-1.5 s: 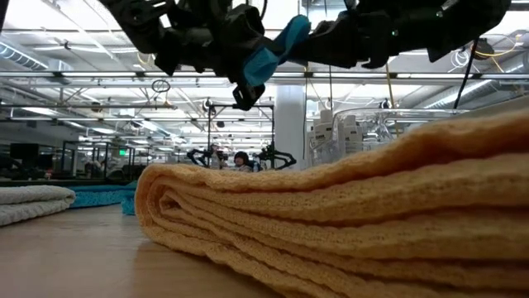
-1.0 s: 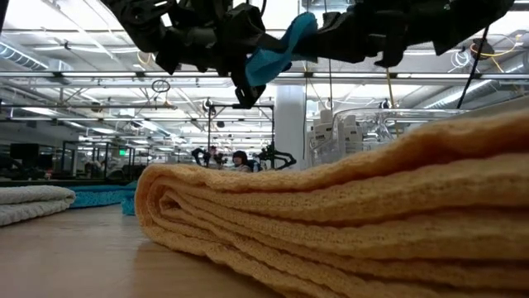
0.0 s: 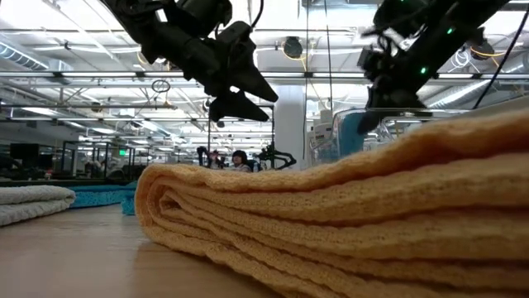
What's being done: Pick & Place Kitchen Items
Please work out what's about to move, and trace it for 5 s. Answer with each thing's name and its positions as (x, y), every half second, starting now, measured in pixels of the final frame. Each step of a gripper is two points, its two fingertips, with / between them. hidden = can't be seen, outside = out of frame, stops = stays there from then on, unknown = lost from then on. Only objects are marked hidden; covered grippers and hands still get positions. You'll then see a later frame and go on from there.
blue rectangular sponge: hidden hidden hidden hidden hidden hidden hidden (274, 96) (275, 92) (279, 85) (286, 76)
robot's left gripper: (268, 118)/(276, 98) (267, 119)/(274, 99) (262, 126)/(270, 109) (230, 150)/(244, 146) (227, 196)/(243, 197) (225, 202)/(239, 205) (237, 193)/(245, 194) (263, 130)/(266, 127) (285, 95)/(287, 92) (286, 94)/(287, 91) (287, 92)/(289, 87)
robot's right gripper: (358, 127)/(358, 127) (354, 142)/(353, 140) (349, 112)/(348, 113) (340, 98)/(341, 101) (337, 99)/(338, 101) (335, 97)/(336, 98) (336, 97)/(336, 98) (330, 89)/(331, 90) (318, 57)/(314, 67) (292, 63)/(289, 75) (288, 68)/(287, 71)

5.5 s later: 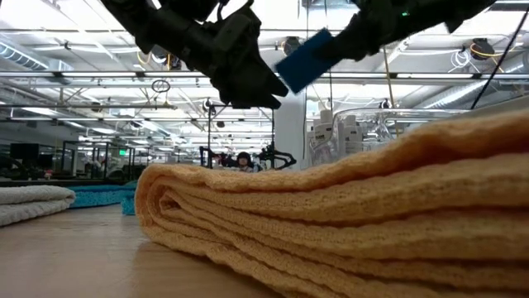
blue rectangular sponge: (309, 61) (349, 86) (341, 76) (329, 62) (327, 58) (340, 49) (373, 27) (398, 10) hidden hidden hidden
robot's right gripper: (317, 53)/(317, 53) (360, 81)/(360, 81) (345, 69)/(345, 69) (333, 47)/(333, 47) (334, 50)/(334, 50) (334, 51)/(334, 51) (339, 62)/(339, 62) outside outside outside outside/(510, 33)

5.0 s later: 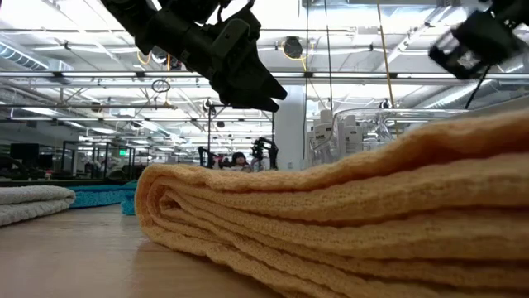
teal wavy sponge: hidden hidden hidden hidden hidden hidden (369, 62) (404, 58) (462, 52) (519, 46) (521, 58)
robot's left gripper: (278, 107)/(285, 94) (278, 107)/(285, 94) (277, 108)/(284, 95) (277, 109)/(284, 96) (277, 109)/(284, 96) (277, 108)/(285, 95) (277, 109)/(284, 95) (278, 108)/(286, 93) (283, 99)/(294, 77) stops
robot's right gripper: outside/(510, 33) outside/(358, 25) (350, 145)/(359, 149) (352, 183)/(364, 186) (353, 191)/(362, 190) (346, 162)/(348, 163) (351, 90)/(352, 93) (383, 19)/(381, 23) outside outside outside

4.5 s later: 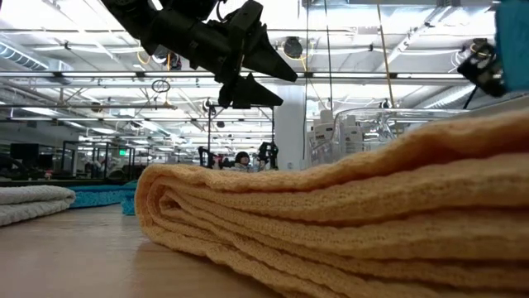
teal wavy sponge: (519, 46) (521, 58) (522, 71) (523, 78) hidden hidden hidden hidden hidden hidden hidden

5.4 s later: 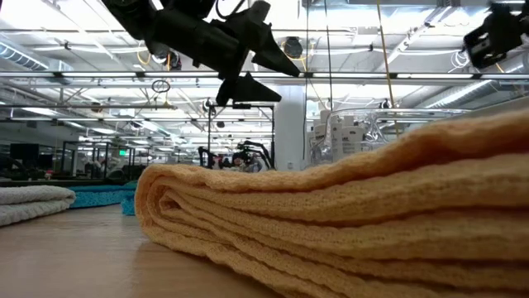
folded teal towel: (96, 196) (96, 196) (96, 196) (96, 196) (96, 196) (95, 196) (93, 195) (87, 194) (73, 192) stops
robot's left gripper: (281, 97)/(298, 71) (290, 68)/(300, 36) (222, 28)/outside (167, 88)/(160, 60) (149, 123)/(148, 89) (106, 127)/(113, 95) (76, 180)/(83, 151) (35, 191)/(50, 188) (35, 171)/(59, 175) (13, 202)/(36, 208) (15, 206)/(39, 211)
robot's right gripper: outside/(488, 3) outside outside outside/(344, 29) (367, 19)/(349, 43) (369, 25)/(350, 46) (370, 28)/(350, 47) stops

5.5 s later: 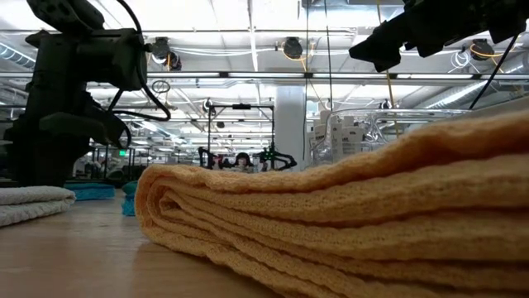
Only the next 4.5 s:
folded teal towel: (70, 192) (71, 192) (71, 192) (71, 191) (72, 191) (88, 190) (100, 189) (102, 188) (104, 187) (93, 185)
robot's left gripper: (19, 206)/(35, 211) (20, 207)/(34, 211) (24, 207)/(37, 211) (32, 207)/(44, 211) (35, 207)/(47, 211) (62, 205)/(70, 210) (80, 203)/(89, 207) (67, 203)/(75, 208) (61, 206)/(65, 209) (89, 174)/(90, 174)
robot's right gripper: (371, 31)/(350, 49) (371, 31)/(350, 48) (371, 30)/(350, 48) (370, 31)/(350, 48) (356, 16)/(351, 28) (347, 29)/(342, 45) (340, 17)/(335, 32) stops

